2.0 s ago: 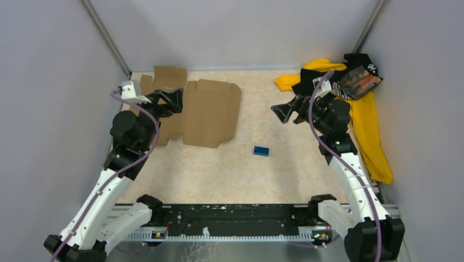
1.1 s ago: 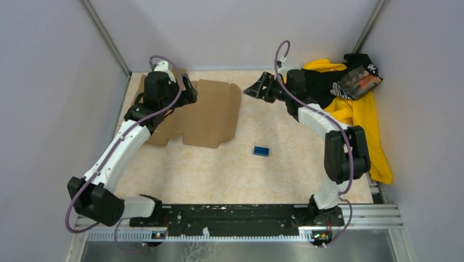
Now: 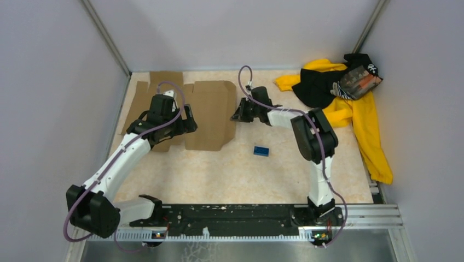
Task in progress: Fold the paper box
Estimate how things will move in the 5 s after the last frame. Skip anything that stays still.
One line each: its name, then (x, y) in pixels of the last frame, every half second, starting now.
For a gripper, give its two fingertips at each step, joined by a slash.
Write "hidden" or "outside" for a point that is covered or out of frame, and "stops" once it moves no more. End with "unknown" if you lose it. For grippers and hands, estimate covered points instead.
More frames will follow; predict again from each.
brown cardboard box blank: (181, 113) (214, 114) (221, 138) (223, 133) (225, 133) (227, 135) (228, 137) (227, 137) (226, 132) (234, 114) (231, 127)
small blue block: (261, 151) (261, 151) (261, 151) (263, 149) (268, 149) (270, 149) stops
robot's left gripper: (176, 130)/(196, 126) (172, 127)/(191, 124) (162, 123)/(182, 119) (161, 134)/(181, 130) (163, 113)/(181, 106) (165, 115)/(174, 111) (183, 132)/(191, 128) (191, 129)/(197, 125) (188, 124)/(196, 120) (171, 120)/(187, 114) (165, 139)/(181, 131)
robot's right gripper: (231, 118)/(231, 119) (256, 97)/(257, 97) (262, 99)/(262, 99) (257, 84)/(257, 84) (256, 87)/(256, 87) (255, 88)/(255, 88) (254, 91)/(255, 90) (254, 91)/(254, 90) (251, 87)/(251, 87) (276, 86)/(277, 86) (278, 110)/(279, 110)

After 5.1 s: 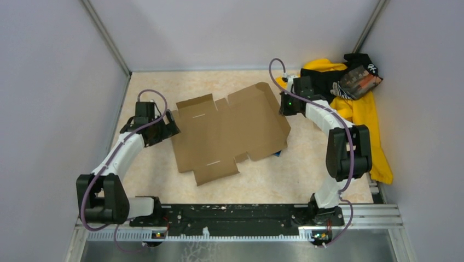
brown cardboard box blank: (230, 130) (230, 131) (230, 131) (231, 132) (232, 132) (232, 132) (232, 132) (230, 124) (223, 112) (225, 123) (230, 129)
robot's left gripper: (162, 139)/(179, 131) (166, 148)/(182, 138) (168, 147)/(183, 136) (175, 141)/(188, 131) (178, 143)/(188, 134) (182, 138)/(185, 135) (186, 139)/(187, 138) (184, 129)/(184, 129) (181, 96)/(181, 96) (193, 101)/(193, 101) (191, 116)/(191, 116)
robot's right gripper: (280, 113)/(281, 113) (282, 120)/(282, 120) (282, 120)/(282, 120) (282, 119)/(282, 119) (282, 120)/(282, 120) (282, 120)/(282, 120) (282, 120)/(282, 120) (279, 121)/(283, 121) (277, 102)/(290, 103) (269, 100)/(278, 100) (264, 100)/(271, 101)

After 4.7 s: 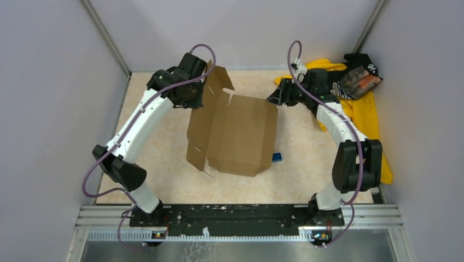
brown cardboard box blank: (230, 127) (230, 130) (228, 123) (227, 116) (227, 115) (226, 121) (227, 126) (226, 128) (222, 129) (221, 135) (221, 137)
robot's left gripper: (196, 106)/(196, 106) (193, 112)/(193, 112) (196, 96)/(196, 96) (200, 85)/(200, 85) (204, 84)/(204, 84) (205, 86)/(205, 86) (201, 82)/(202, 82) (199, 86)/(199, 87) (193, 90)/(194, 90) (198, 89)/(199, 89) (199, 92)/(199, 93)
robot's right gripper: (267, 99)/(275, 99) (261, 103)/(266, 103) (250, 104)/(256, 102) (250, 91)/(255, 88) (255, 85)/(259, 83) (257, 97)/(258, 97) (257, 96)/(258, 95) (254, 104)/(255, 104) (251, 105)/(251, 105) (244, 111)/(245, 110) (236, 117)/(239, 114)

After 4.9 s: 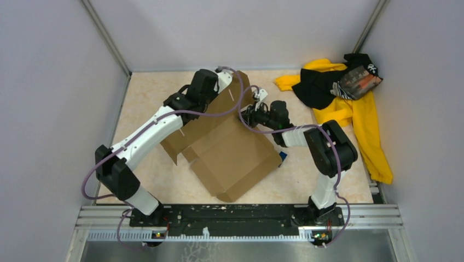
brown cardboard box blank: (221, 138) (218, 128) (215, 128) (216, 130) (217, 132) stops
robot's left gripper: (199, 92)/(199, 92) (191, 91)/(192, 92) (193, 93)/(193, 94) (196, 96)/(197, 96) (199, 99)/(199, 99) (202, 102)/(202, 102) (208, 109)/(208, 109) (198, 109)/(200, 111) (196, 110)/(197, 111) (194, 110)/(197, 113) (190, 108)/(194, 112)
robot's right gripper: (236, 116)/(239, 113) (235, 113)/(239, 110) (243, 108)/(246, 107) (239, 107)/(240, 107) (240, 116)/(241, 116) (241, 116)/(242, 116) (242, 115)/(242, 116) (243, 115)/(244, 115) (243, 113)/(244, 113) (239, 101)/(240, 101) (229, 104)/(231, 103)

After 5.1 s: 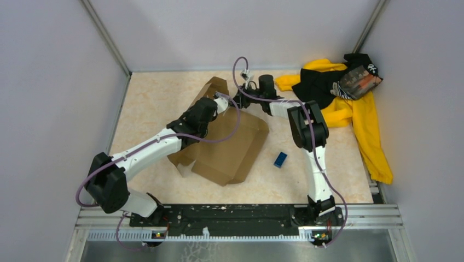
robot's right gripper: (228, 104)/(230, 103) (226, 98)/(229, 96) (222, 93)/(223, 92) (223, 92)/(224, 92) (223, 93)/(223, 92) (223, 91)/(223, 91) (222, 96)/(223, 96) (222, 103)/(222, 103) (222, 108)/(222, 107) (219, 112)/(220, 110) (234, 100)/(235, 100)

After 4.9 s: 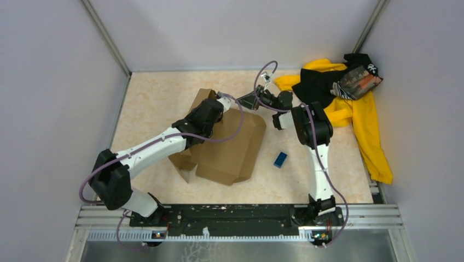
brown cardboard box blank: (218, 138) (218, 138) (218, 138) (218, 138) (218, 138) (218, 137) (219, 136) (221, 137) (224, 138) (213, 142) (217, 152)
robot's left gripper: (194, 111)/(197, 113) (197, 112)/(200, 115) (197, 113)/(200, 115) (197, 113)/(200, 115) (197, 113)/(200, 116) (197, 113)/(200, 115) (198, 112)/(202, 116) (197, 111)/(206, 118) (207, 91)/(221, 99) (192, 90)/(214, 98) (172, 87)/(198, 88)
robot's right gripper: (235, 101)/(235, 100) (229, 104)/(230, 102) (218, 108)/(220, 102) (214, 106)/(216, 98) (210, 108)/(210, 100) (204, 106)/(205, 101) (205, 105)/(206, 104) (209, 105)/(210, 104) (217, 100)/(218, 100) (223, 104)/(224, 104) (236, 113)/(236, 113)

